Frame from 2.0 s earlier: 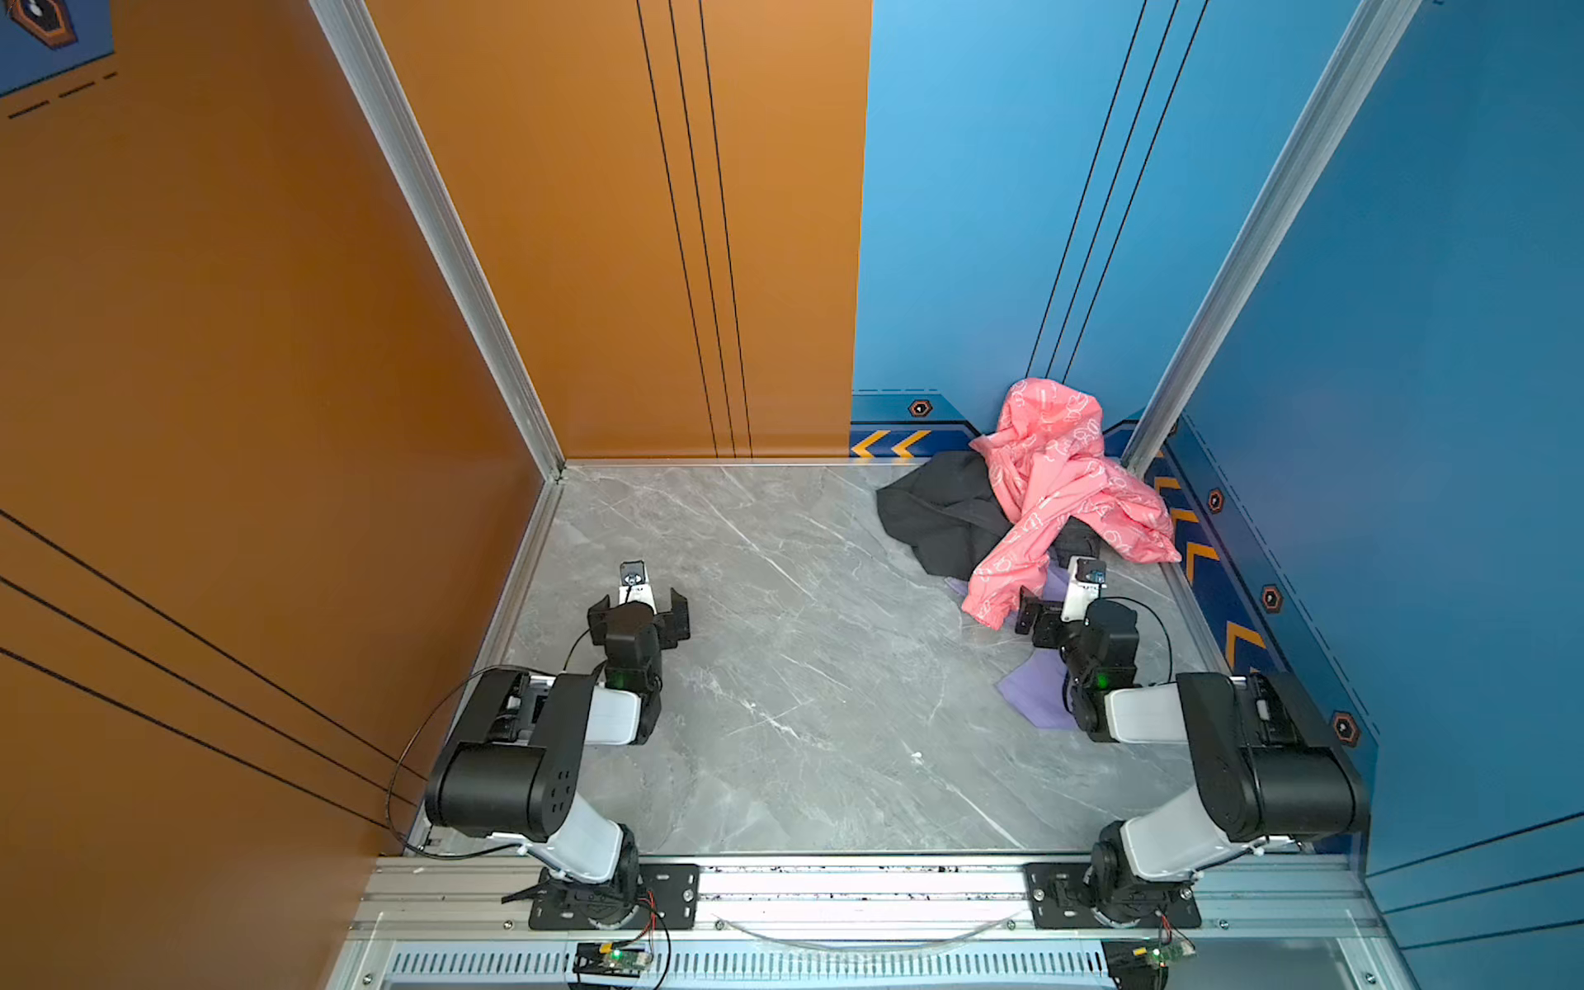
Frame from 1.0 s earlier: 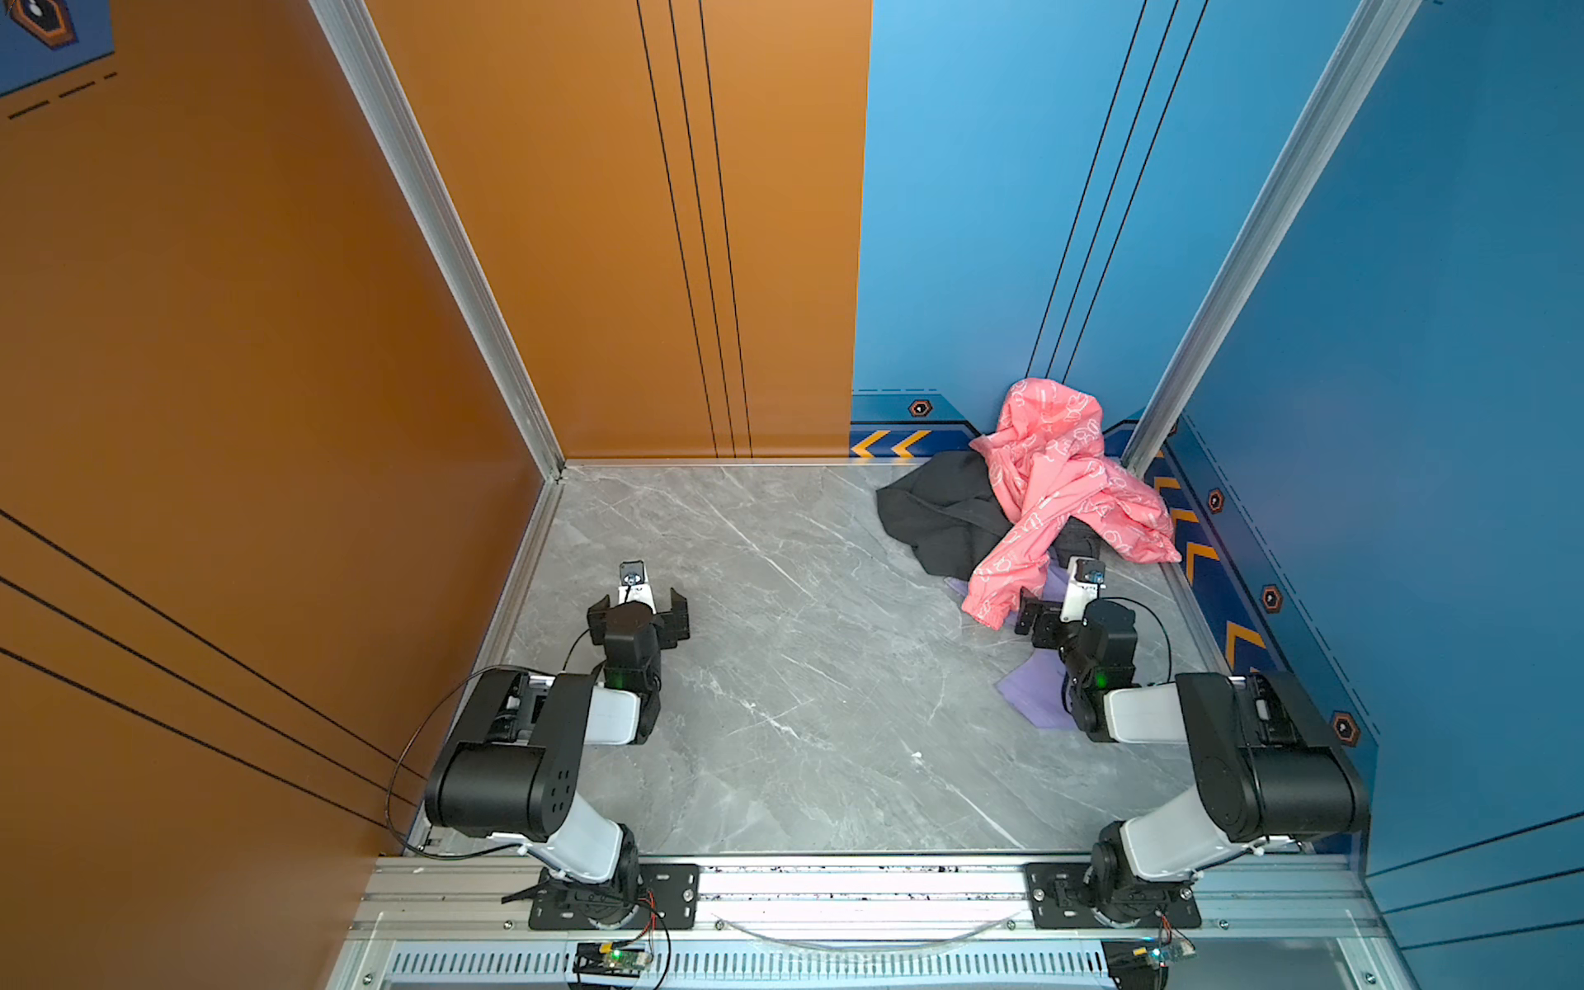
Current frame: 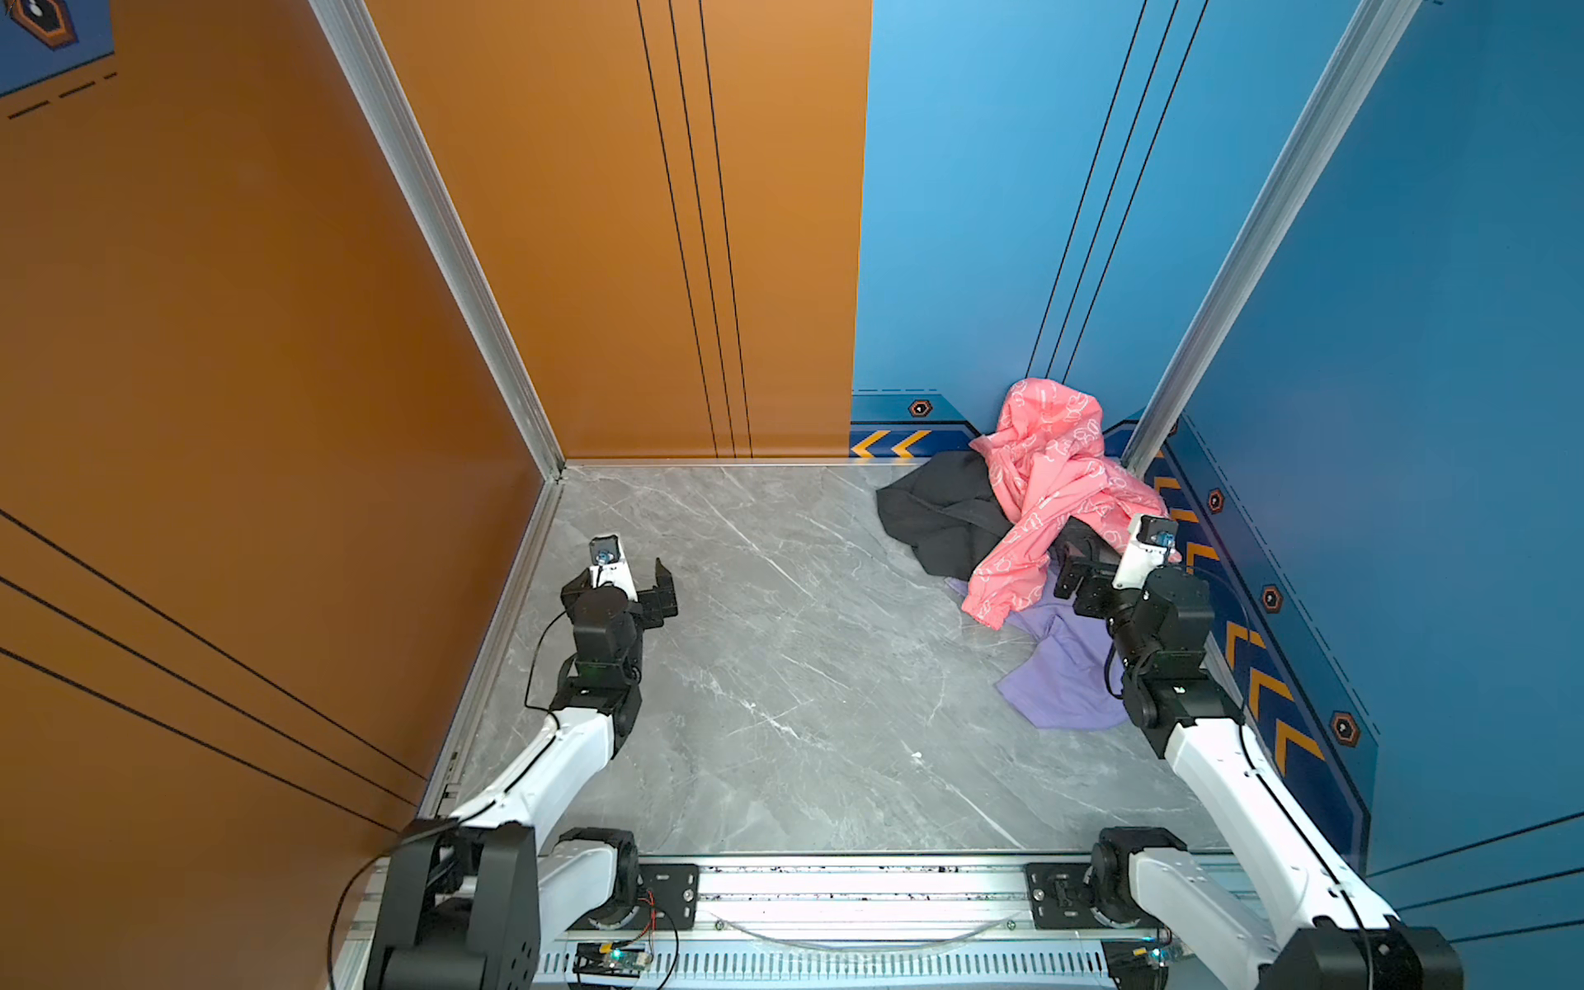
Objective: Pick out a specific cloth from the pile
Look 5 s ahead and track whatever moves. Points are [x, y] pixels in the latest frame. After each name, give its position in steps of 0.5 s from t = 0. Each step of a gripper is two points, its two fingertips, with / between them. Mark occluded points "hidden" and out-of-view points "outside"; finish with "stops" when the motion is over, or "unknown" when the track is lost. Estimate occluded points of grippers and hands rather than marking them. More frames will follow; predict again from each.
purple cloth: [1054, 648] [1054, 648] [1054, 648] [1055, 642] [1062, 604] [1076, 554] [1099, 503] [1125, 467] [1031, 501] [943, 653] [943, 653]
dark grey trousers: [975, 520] [975, 520] [975, 520] [975, 520] [975, 519] [975, 519] [987, 525] [1002, 545] [998, 560] stops
robot's left gripper: [591, 571]/[658, 563] [666, 572]/[726, 589] [674, 578]/[733, 598] [674, 577]/[733, 597] [677, 577]/[736, 599] [682, 576]/[740, 601] [684, 575]/[742, 601] [689, 576]/[746, 604] [702, 566]/[757, 599] [709, 550]/[765, 586] [739, 561]/[790, 601]
robot's right gripper: [1067, 547]/[1136, 558] [1047, 628]/[1092, 641] [1041, 663]/[1059, 668] [1060, 647]/[1061, 647] [1111, 563]/[1113, 564] [1168, 459]/[1170, 460] [1211, 368]/[1213, 369] [1237, 278]/[1239, 279] [948, 370]/[953, 369] [911, 547]/[950, 523] [1077, 598]/[1113, 624]

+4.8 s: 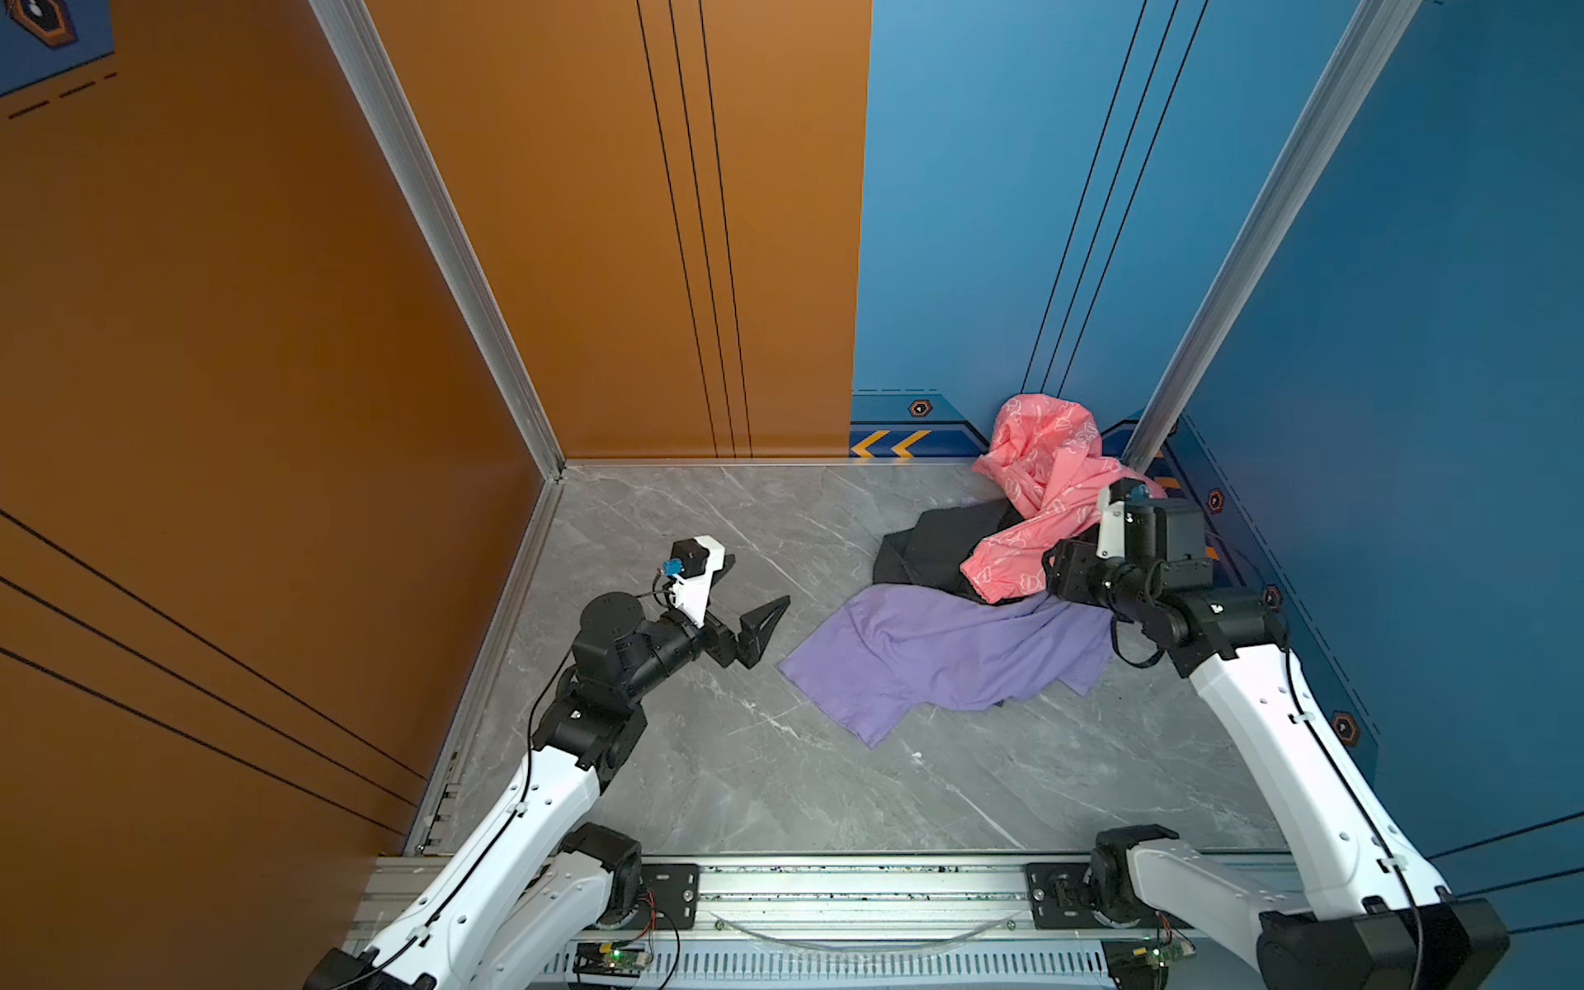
purple cloth: [943, 653] [943, 653] [943, 653] [950, 648] [972, 626] [1037, 559] [974, 584] [928, 607] stops
robot's left gripper: [735, 560]/[787, 599] [742, 560]/[793, 601] [742, 560]/[793, 602] [741, 561]/[792, 604] [742, 561]/[793, 604] [741, 560]/[792, 604] [738, 556]/[790, 602] [738, 554]/[792, 598] [822, 575]/[865, 626] [875, 583]/[905, 629] [887, 607]/[889, 611]
robot's right gripper: [1043, 558]/[1089, 567] [1066, 633]/[1090, 665] [1056, 652]/[1063, 664] [1067, 624]/[1067, 625] [1101, 533]/[1101, 534] [1123, 419]/[1124, 420] [907, 420]/[909, 419] [861, 542]/[904, 513] [921, 542]/[974, 515] [981, 536]/[1046, 523] [998, 539]/[1064, 532]

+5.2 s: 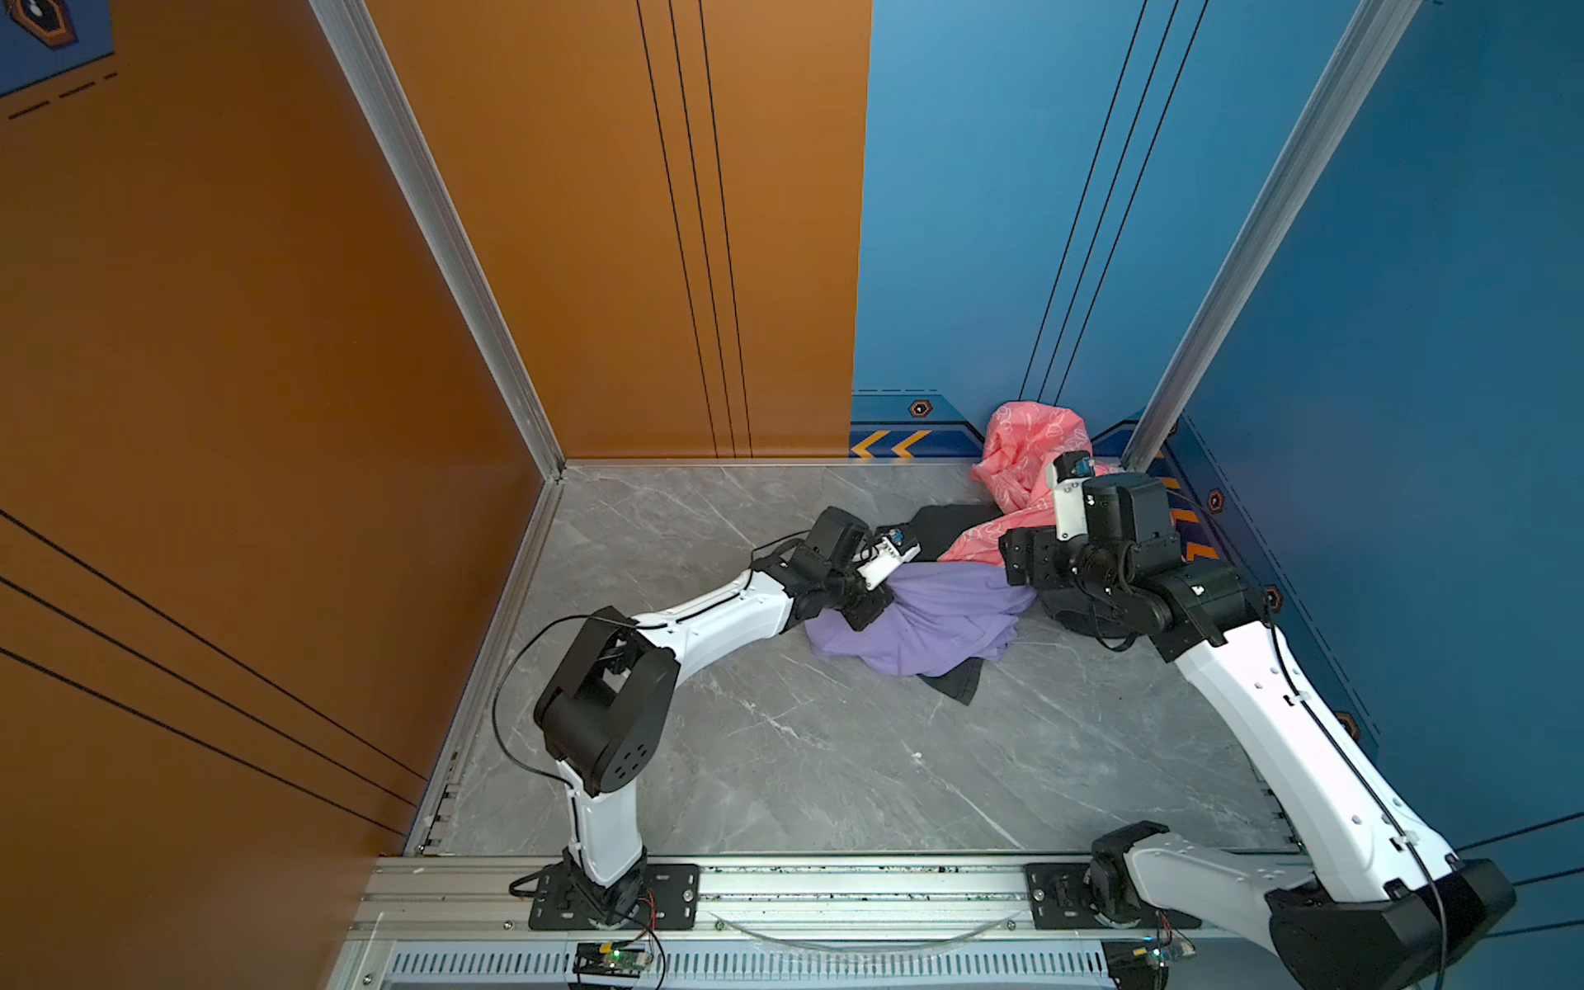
purple cloth: [921, 616] [874, 574] [774, 535] [691, 529] [653, 493] [640, 513] [633, 596] stops
pink patterned cloth: [1062, 493] [1044, 497] [1025, 508] stops
dark grey trousers: [993, 589] [983, 594] [937, 592] [917, 596] stops
robot's left gripper: [886, 589]/[889, 592] [836, 488]/[839, 490] [741, 377]/[746, 380] [639, 348]/[645, 350] [609, 347]/[615, 347] [586, 429]/[592, 429] [636, 589]/[641, 589] [663, 631]/[670, 629] [621, 570]/[684, 559] [588, 595]/[655, 585] [567, 618]/[630, 601]
robot's right gripper: [1002, 543]/[1068, 536] [1011, 531]/[1078, 529] [999, 520]/[1068, 520] [991, 519]/[1057, 518] [973, 524]/[1036, 523] [971, 529]/[1034, 527] [967, 538]/[1029, 537] [966, 553]/[1028, 552] [974, 552]/[1035, 552] [1021, 580]/[1085, 589] [1040, 613]/[1102, 625]

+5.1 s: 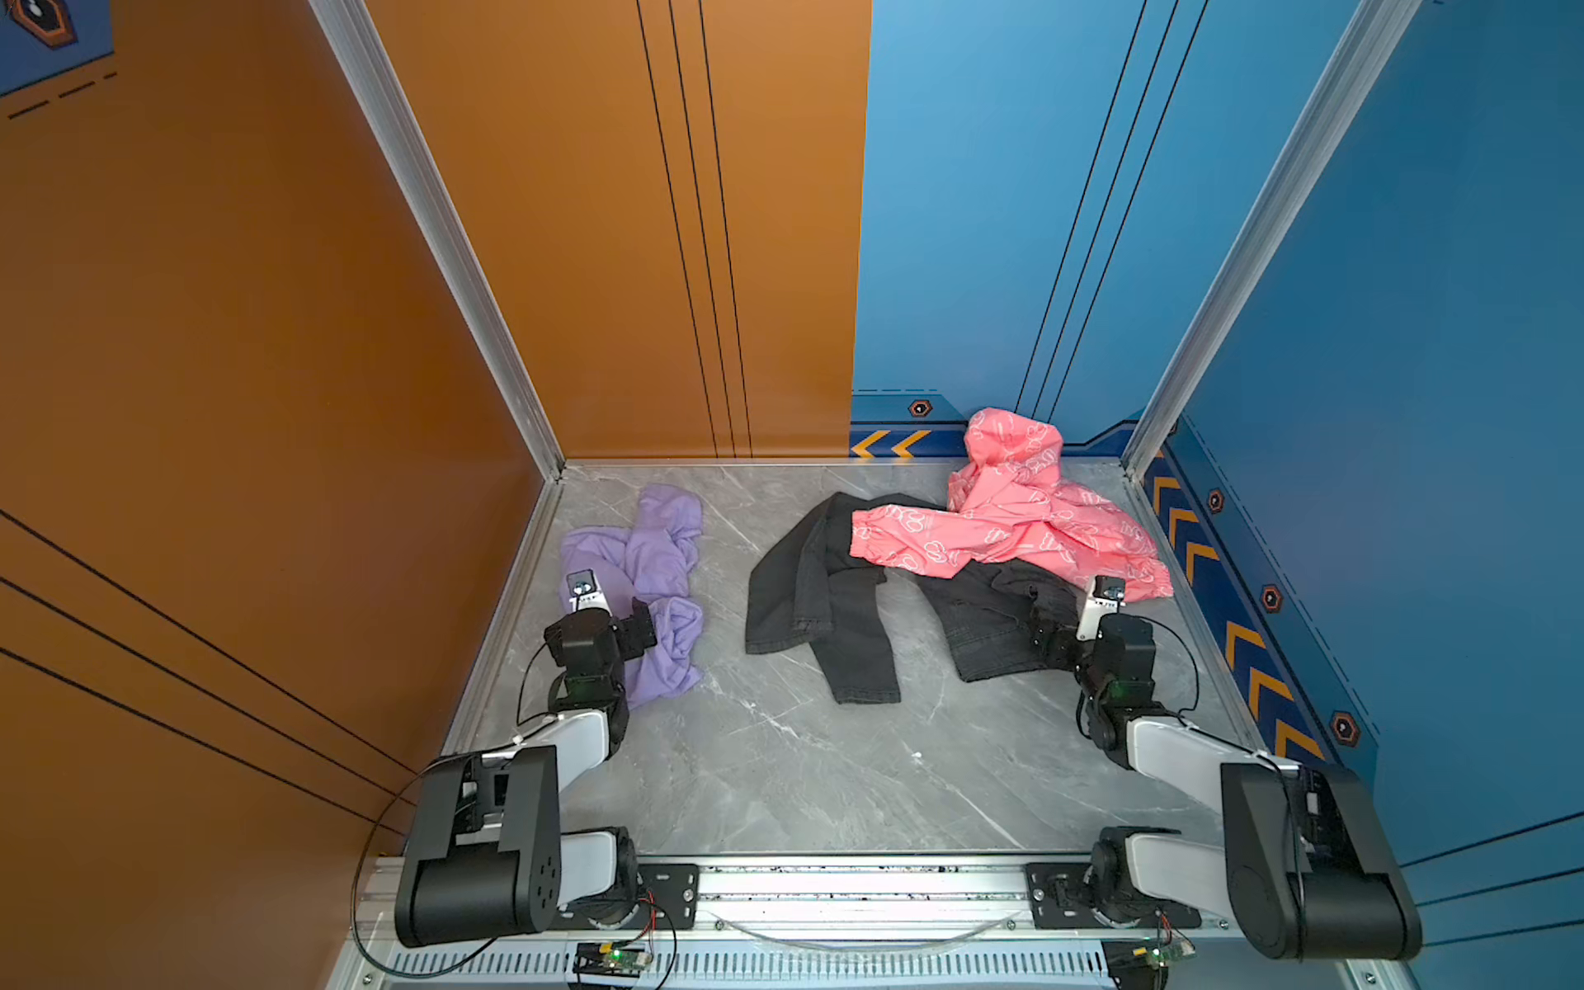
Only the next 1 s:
robot's left gripper: [571, 618]/[634, 601] [599, 599]/[662, 593] [624, 600]/[683, 599]

